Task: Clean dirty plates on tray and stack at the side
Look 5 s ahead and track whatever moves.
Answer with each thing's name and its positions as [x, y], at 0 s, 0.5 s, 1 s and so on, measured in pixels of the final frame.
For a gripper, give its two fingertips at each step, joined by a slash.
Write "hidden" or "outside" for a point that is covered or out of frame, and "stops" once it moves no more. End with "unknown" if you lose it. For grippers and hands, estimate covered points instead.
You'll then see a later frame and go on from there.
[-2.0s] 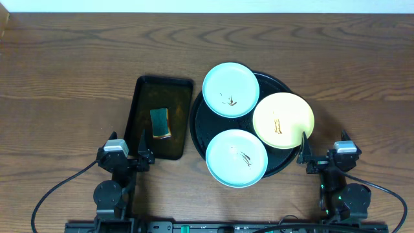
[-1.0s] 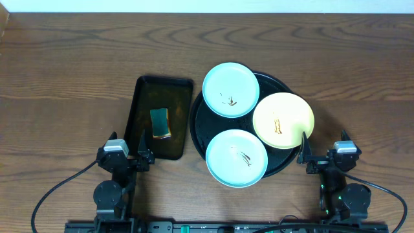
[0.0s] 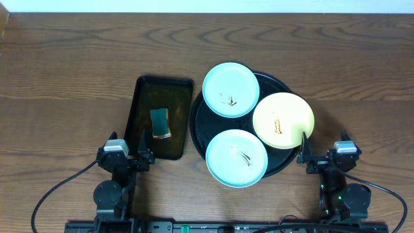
robot's left gripper: [116, 134]/[144, 132] [116, 134]/[144, 132] [118, 139]/[145, 136] [117, 134]/[145, 131] [122, 114]/[149, 111] [143, 114]/[163, 112] [153, 123]/[171, 122] [153, 123]/[167, 123] [159, 124]/[161, 124] stops
robot's right gripper: [305, 133]/[341, 132] [305, 133]/[341, 132] [304, 135]/[338, 136] [304, 131]/[338, 135] [298, 121]/[331, 123] [300, 121]/[334, 123] [300, 121]/[334, 123] [300, 121]/[334, 123] [300, 121]/[334, 123] [305, 119]/[338, 121] [309, 119]/[331, 123]

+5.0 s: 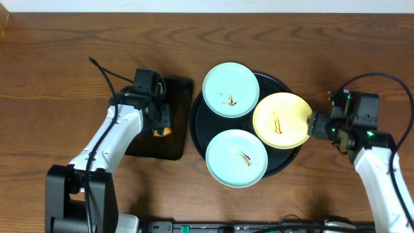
green and orange sponge: [162, 122] [162, 122] [162, 122] [166, 119] [174, 111] [229, 93] [285, 116] [288, 124] [278, 122] [253, 118] [222, 118]
robot's left gripper: [160, 121]/[161, 121] [160, 121]/[161, 121] [160, 121]/[161, 121] [161, 121]/[162, 121] [170, 116]/[171, 116] [225, 84]/[226, 85] [283, 114]/[284, 115] [288, 124]/[289, 124] [276, 120]/[277, 120] [258, 118]/[259, 118] [220, 116]/[221, 116]
robot's right gripper: [309, 119]/[331, 123] [306, 125]/[318, 127] [309, 124]/[311, 125] [310, 123]/[310, 123] [310, 123]/[310, 123] [310, 124]/[310, 124] [310, 124]/[310, 124] [310, 125]/[310, 125] [310, 125]/[310, 125] [309, 126]/[310, 126] [306, 124]/[315, 126]

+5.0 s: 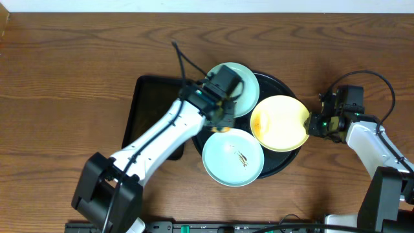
green and orange sponge: [222, 118] [166, 106] [154, 110] stops
yellow plate: [280, 124] [279, 123] [287, 125] [293, 115] [293, 107] [290, 96] [292, 98] [342, 97] [364, 111] [352, 116] [352, 116]
robot's left gripper: [220, 116]/[221, 116] [162, 103]/[163, 103] [149, 106]/[150, 106] stops
robot's right gripper: [306, 124]/[315, 126] [308, 125]/[308, 125] [317, 125]/[317, 125] [333, 111]/[333, 111] [320, 98]/[320, 98] [314, 93]/[314, 93] [319, 96]/[319, 96] [381, 109]/[381, 109] [393, 127]/[393, 127] [365, 113]/[376, 123] [284, 136]/[295, 141]

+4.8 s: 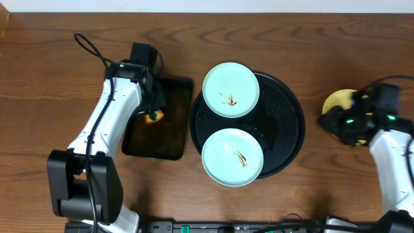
green and orange sponge: [154, 110] [154, 110] [160, 111] [172, 114] [203, 126] [234, 138] [254, 147] [256, 152] [248, 150] [228, 136] [196, 121]
light blue plate: [233, 157] [233, 157] [234, 158] [236, 157] [237, 155] [239, 153] stops
robot's left gripper: [149, 107]/[150, 107] [149, 107]/[150, 107] [152, 108]/[153, 107] [167, 109]/[168, 109] [208, 123]/[209, 123] [245, 139]/[247, 139] [255, 146]/[256, 146] [257, 153]/[259, 153] [246, 153]/[247, 153] [222, 134]/[223, 134] [196, 116]/[197, 116]
robot's right gripper: [312, 122]/[323, 129] [263, 152]/[272, 154] [263, 154]/[265, 154] [264, 156]/[266, 156] [267, 152]/[267, 152] [268, 152]/[268, 152] [268, 152]/[268, 152] [268, 152]/[268, 152] [268, 155]/[268, 155] [268, 155]/[268, 155] [265, 153]/[274, 155]

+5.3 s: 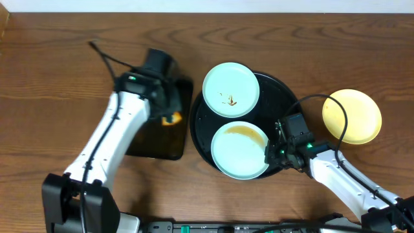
green and orange sponge: [171, 112] [158, 115] [164, 112] [164, 110] [165, 114] [165, 118] [162, 122] [155, 116] stops
light blue plate: [241, 150] [243, 151] [259, 141] [277, 121] [287, 116] [296, 110] [298, 109] [296, 109] [305, 104] [342, 104] [364, 115]
robot's left gripper: [164, 108]/[165, 108] [155, 116]/[156, 115] [161, 111]/[162, 110] [161, 111]/[162, 111] [157, 118]/[158, 117] [161, 115]/[162, 115] [157, 122]/[158, 121] [152, 115]/[153, 115] stops
robot's right gripper: [268, 154]/[269, 155] [269, 153]/[269, 153] [287, 138]/[287, 138] [319, 106]/[319, 106] [325, 105]/[325, 105] [329, 105]/[329, 105] [329, 104]/[329, 104] [322, 97]/[322, 97] [332, 97]/[332, 97] [378, 112]/[378, 112] [396, 124]/[398, 125]

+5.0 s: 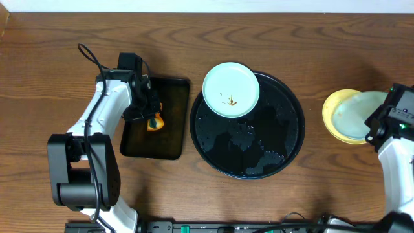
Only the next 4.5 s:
green and orange sponge: [155, 117] [155, 117] [155, 117] [155, 117] [156, 118] [156, 118] [160, 121] [162, 120] [162, 110] [164, 104]
light blue plate: [364, 115] [353, 115] stops
light blue plate: [231, 90] [231, 90] [231, 90] [231, 90] [232, 97] [235, 109] [242, 117] [247, 121] stops
robot's left gripper: [152, 116]/[153, 116] [151, 116]/[154, 116] [151, 116]/[154, 116] [151, 116]/[154, 116] [151, 116]/[154, 116] [153, 117]/[154, 117] [161, 117]/[162, 117] [160, 122]/[161, 122] [161, 114]/[162, 114] [152, 90]/[153, 90]
robot's right gripper: [396, 124]/[398, 125] [339, 102]/[348, 107] [285, 80]/[298, 80] [256, 87]/[269, 85] [258, 94]/[262, 93] [263, 109]/[263, 109] [272, 122]/[272, 122] [276, 118]/[276, 118] stops

